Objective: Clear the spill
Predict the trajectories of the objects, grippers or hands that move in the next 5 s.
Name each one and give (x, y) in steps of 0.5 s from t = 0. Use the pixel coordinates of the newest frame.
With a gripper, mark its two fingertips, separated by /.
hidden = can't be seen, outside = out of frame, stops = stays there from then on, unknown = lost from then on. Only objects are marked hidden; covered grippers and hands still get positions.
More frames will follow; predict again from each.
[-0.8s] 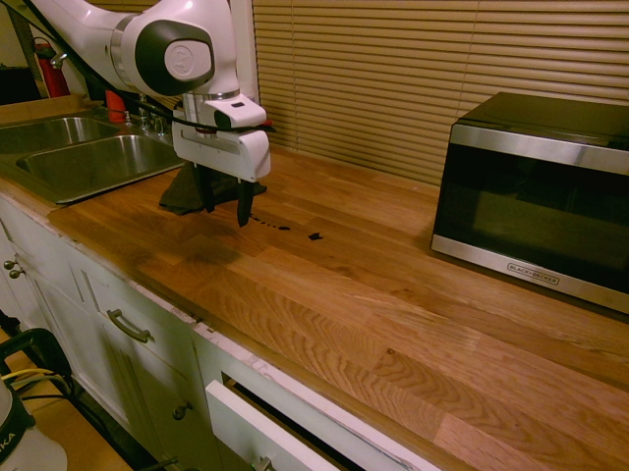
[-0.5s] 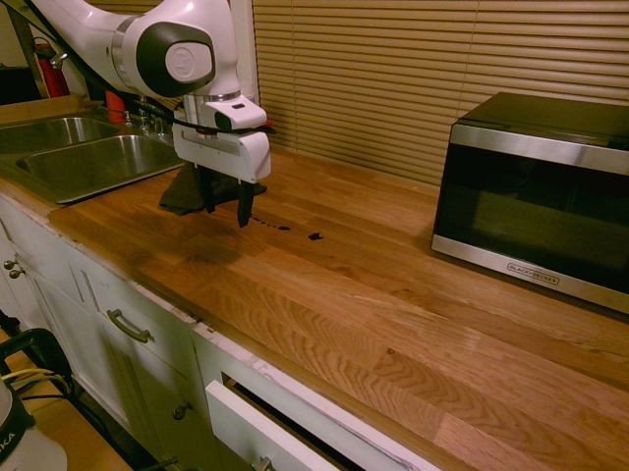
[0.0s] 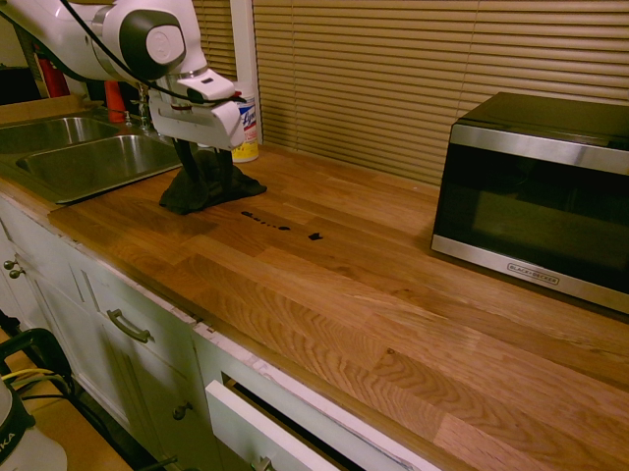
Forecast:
dark cloth: (209, 184) (209, 184) (209, 184) (209, 184) (209, 184) (211, 185) (218, 187) (233, 194) (259, 206) (286, 217) (310, 228)
gripper: (228, 190)/(199, 180) (206, 161)/(179, 153) (201, 155)/(175, 149) (209, 168)/(187, 162) (212, 173)/(193, 168) (215, 173)/(205, 170) (225, 175)/(221, 174) (244, 185)/(241, 183) (269, 195)/(265, 194) (299, 208)/(296, 205) (330, 222)/(327, 220)

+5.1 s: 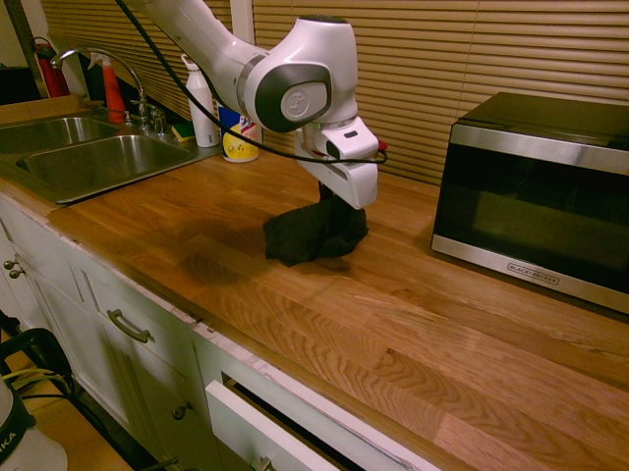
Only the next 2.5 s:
dark cloth: (316, 231) (312, 224) (289, 211) (258, 201) (227, 188) (208, 180)
gripper: (334, 224)/(331, 221) (316, 211)/(312, 208) (285, 195)/(282, 193) (250, 185)/(246, 184) (218, 174)/(215, 173) (198, 162)/(195, 161)

